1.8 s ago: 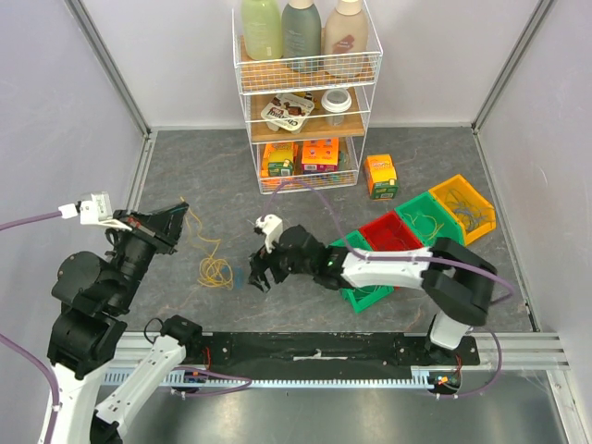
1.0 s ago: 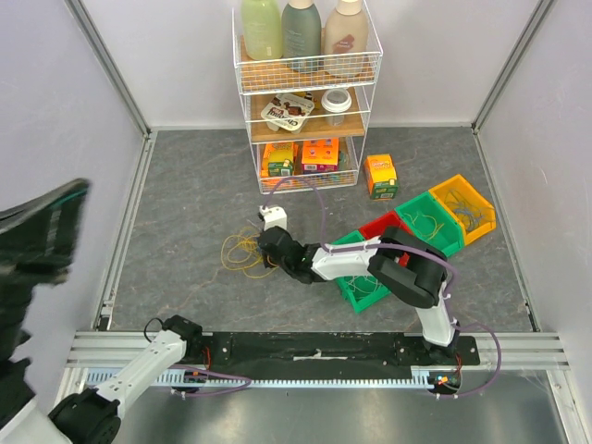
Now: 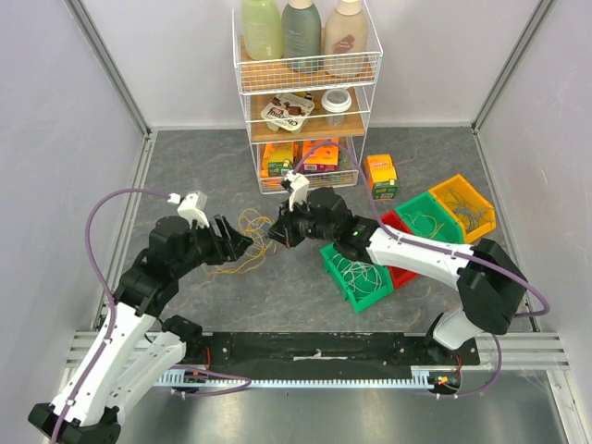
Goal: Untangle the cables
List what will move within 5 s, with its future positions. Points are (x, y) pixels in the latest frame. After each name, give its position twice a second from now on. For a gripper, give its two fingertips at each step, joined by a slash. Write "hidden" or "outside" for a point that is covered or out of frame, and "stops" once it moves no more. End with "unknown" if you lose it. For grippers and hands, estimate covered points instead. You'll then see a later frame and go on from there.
yellow cable: (242, 250) (259, 239) (241, 256) (223, 274) (224, 268) (248, 247) (257, 244) (210, 230) (180, 235) (136, 229) (152, 217)
shorter yellow cable: (257, 231) (261, 227) (248, 244) (235, 262) (234, 267) (258, 237) (263, 236) (276, 230) (278, 244) (277, 242) (272, 262)
blue coiled cable: (265, 233) (272, 230) (256, 250) (240, 270) (230, 266) (261, 239) (272, 242) (271, 235) (273, 257) (258, 248) (259, 259)
robot's left gripper: (232, 241)/(251, 239) (249, 253)/(265, 251) (269, 263)/(273, 263) (258, 242)/(258, 242) (254, 222)/(254, 222) (259, 220)/(259, 220) (260, 220)/(260, 220) (219, 202)/(219, 202) (111, 184)/(111, 184) (32, 150)/(32, 150) (163, 116)/(163, 116)
robot's right gripper: (266, 234)/(266, 234) (269, 229)/(269, 229) (271, 224)/(271, 224) (281, 220)/(292, 217) (278, 254)/(295, 240) (270, 231)/(288, 216) (262, 223)/(263, 221) (288, 212)/(288, 212) (300, 237)/(300, 237) (297, 229)/(306, 225) (262, 244)/(282, 217)

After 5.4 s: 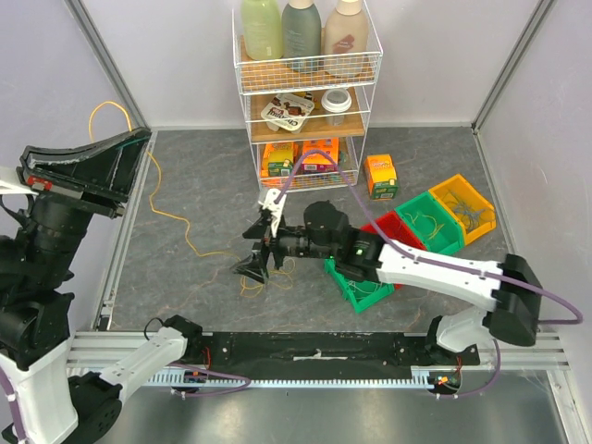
yellow cable: (165, 207) (189, 206) (214, 212) (225, 196) (288, 205) (277, 209) (269, 221) (260, 236) (246, 243) (247, 251) (281, 228)
shorter yellow cable: (268, 277) (247, 281) (236, 325) (238, 356) stops
blue coiled cable: (260, 268) (240, 276) (244, 316) (255, 341) stops
robot's left gripper: (148, 124)/(148, 124) (154, 138)/(154, 138) (210, 182)/(210, 182) (222, 193)/(223, 194) (184, 206)/(210, 200) (247, 191)/(269, 201) (270, 197)/(270, 197) (258, 204)/(258, 204) (249, 209)/(249, 209) (240, 211)/(240, 211) (235, 213)/(238, 206)
robot's right gripper: (232, 268)/(242, 237) (209, 242)/(209, 242) (236, 154)/(236, 154) (230, 147)/(230, 147) (277, 147)/(277, 147) (262, 164)/(262, 164) (244, 172)/(247, 170) (261, 230)/(279, 208) (225, 253)/(242, 230) (233, 245)/(245, 232) (237, 237)/(237, 237)

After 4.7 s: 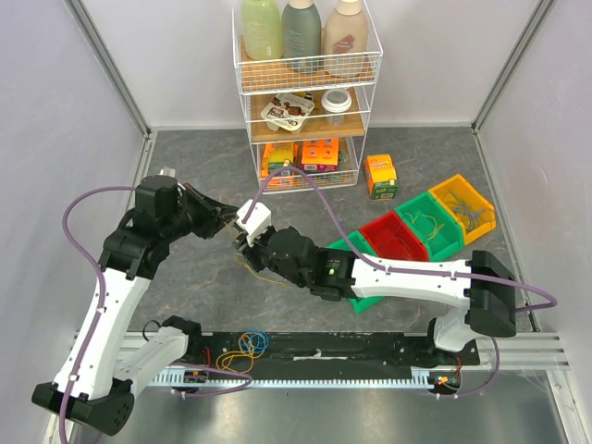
yellow cable: (248, 254) (313, 201) (398, 160) (437, 164) (468, 180) (428, 217) (428, 233) stops
shorter yellow cable: (238, 356) (238, 356) (238, 356) (238, 356) (238, 356) (238, 356) (238, 356) (238, 356) (237, 357) (244, 330) (276, 229)
blue coiled cable: (255, 341) (255, 341) (255, 341) (255, 341) (255, 341) (255, 341) (255, 341) (255, 341) (253, 341) (257, 316) (281, 233)
robot's left gripper: (238, 210)/(238, 210) (221, 217)/(237, 197) (227, 215)/(245, 207) (232, 217)/(251, 212) (235, 217)/(254, 212) (239, 224)/(257, 217) (243, 266)/(261, 253) (231, 258)/(251, 244) (192, 237)/(211, 220) (214, 239)/(232, 226) (252, 248)/(267, 241)
robot's right gripper: (235, 241)/(239, 237) (272, 205)/(272, 205) (402, 126)/(402, 126) (430, 147)/(430, 147) (461, 131)/(461, 131) (435, 182)/(435, 182) (422, 227)/(422, 227) (371, 206)/(396, 203) (259, 336)/(269, 316) (260, 309)/(260, 309) (288, 234)/(288, 234)

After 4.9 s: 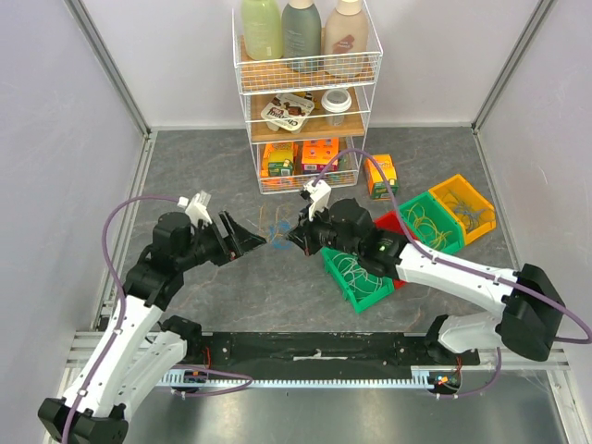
shorter yellow cable: (275, 227) (283, 236) (283, 231) (282, 229) (280, 230) (278, 235) (278, 236) (273, 232) (192, 220) (115, 238) (212, 207)
blue coiled cable: (280, 235) (284, 224) (282, 218) (282, 217) (282, 216) (282, 217) (282, 217) (290, 210) (329, 201) (314, 222) (286, 245)
robot's left gripper: (248, 247)/(263, 240) (259, 246)/(274, 240) (258, 244)/(271, 240) (263, 241)/(277, 238) (259, 243)/(270, 240) (255, 235)/(267, 229) (259, 242)/(268, 228) (258, 235)/(258, 235) (124, 228)/(124, 228) (70, 237)/(70, 237) (167, 202)/(167, 202)
robot's right gripper: (286, 235)/(286, 235) (289, 224)/(289, 224) (287, 217)/(287, 217) (286, 216)/(286, 216) (287, 216)/(287, 216) (288, 216)/(288, 216) (288, 215)/(288, 215) (294, 211)/(294, 211) (342, 193)/(342, 193) (324, 214)/(324, 214) (283, 236)/(303, 221)

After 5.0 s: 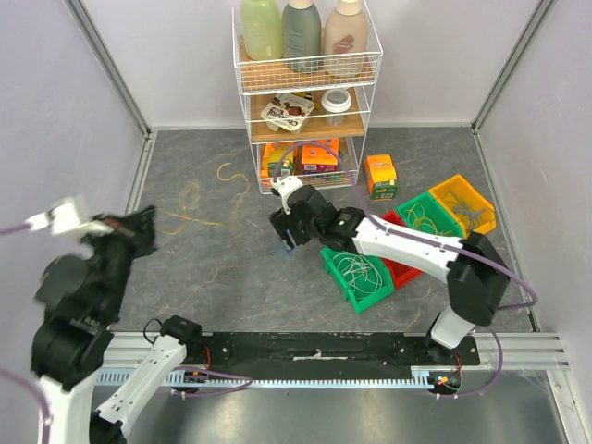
shorter yellow cable: (208, 203) (250, 242) (273, 276) (279, 282) (284, 250) (268, 240) (252, 230) (240, 224) (244, 236) (239, 243) (242, 243)
blue coiled cable: (287, 245) (280, 248) stops
robot's left gripper: (153, 204)/(153, 204) (240, 219)/(240, 219) (250, 225)/(250, 225) (249, 224)/(249, 224) (231, 213)/(251, 223) (249, 217)/(263, 228) (241, 215)/(241, 215) (207, 201)/(207, 201) (216, 198)/(216, 198) (217, 202)/(217, 202) (216, 204)/(216, 204)
robot's right gripper: (282, 236)/(301, 222) (289, 207)/(310, 186) (243, 261)/(250, 238) (241, 255)/(241, 254) (262, 238)/(262, 238) (267, 242)/(267, 242) (267, 250)/(268, 248) (293, 269)/(308, 252) (243, 209)/(269, 185) (219, 234)/(232, 219) (225, 230)/(231, 222)

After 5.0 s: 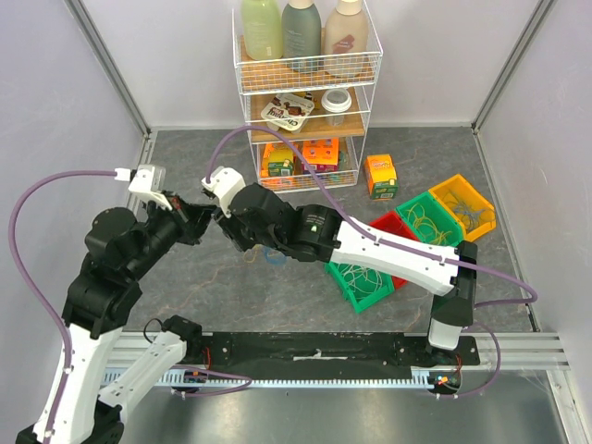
shorter yellow cable: (242, 243) (273, 236) hidden hidden (430, 221) (429, 223) (429, 225) stops
blue coiled cable: (277, 250) (277, 250) (277, 250) (277, 250) (277, 250) (277, 250) (277, 250) (278, 253) (275, 230) (271, 229) (268, 230)
robot's left gripper: (216, 205)/(216, 205) (208, 204)/(226, 207) (212, 212)/(232, 216) (230, 227)/(247, 232) (246, 233)/(267, 235) (255, 257)/(276, 254) (255, 254)/(279, 249) (271, 252)/(271, 252) (264, 228)/(264, 228) (253, 225)/(253, 225) (255, 228)/(255, 228)
robot's right gripper: (226, 231)/(233, 224) (252, 218)/(252, 218) (449, 136)/(449, 136) (465, 157)/(465, 157) (442, 188)/(442, 188) (426, 213)/(426, 213) (416, 206)/(435, 209) (425, 200)/(445, 204) (433, 213)/(435, 214) (421, 230)/(421, 230) (422, 203)/(441, 206)

